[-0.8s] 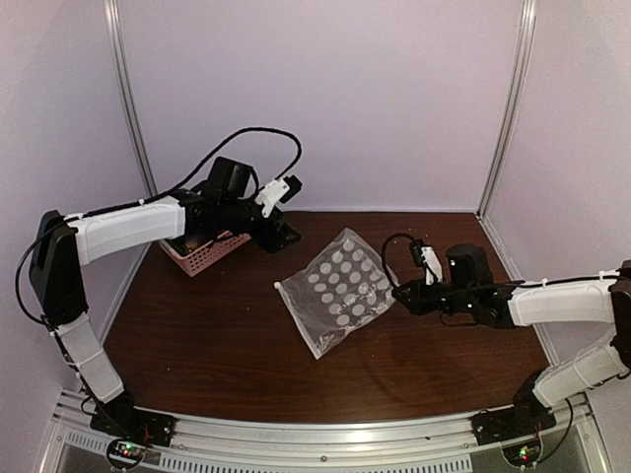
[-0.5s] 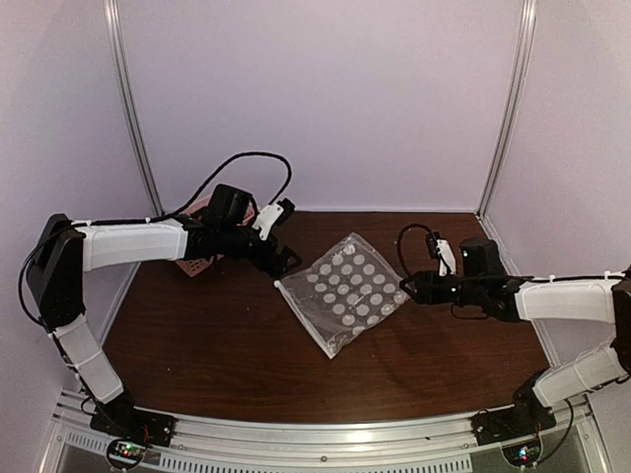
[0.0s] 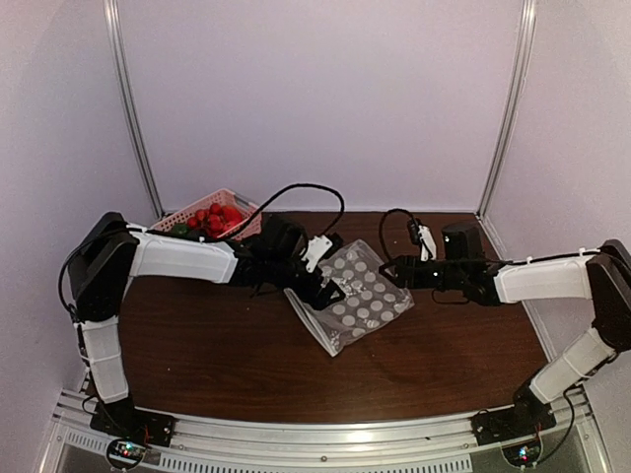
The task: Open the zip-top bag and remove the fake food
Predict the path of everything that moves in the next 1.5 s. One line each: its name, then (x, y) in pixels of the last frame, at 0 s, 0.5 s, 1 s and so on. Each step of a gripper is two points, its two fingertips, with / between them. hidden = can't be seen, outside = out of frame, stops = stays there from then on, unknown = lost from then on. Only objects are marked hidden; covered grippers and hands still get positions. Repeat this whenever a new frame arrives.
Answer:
robot's left gripper: (320, 274)/(343, 296) (306, 300)/(328, 321) (290, 290)/(314, 313) (223, 216)/(256, 225)
robot's right gripper: (380, 270)/(395, 270) (377, 299)/(391, 300) (389, 289)/(405, 289) (428, 240)/(457, 235)

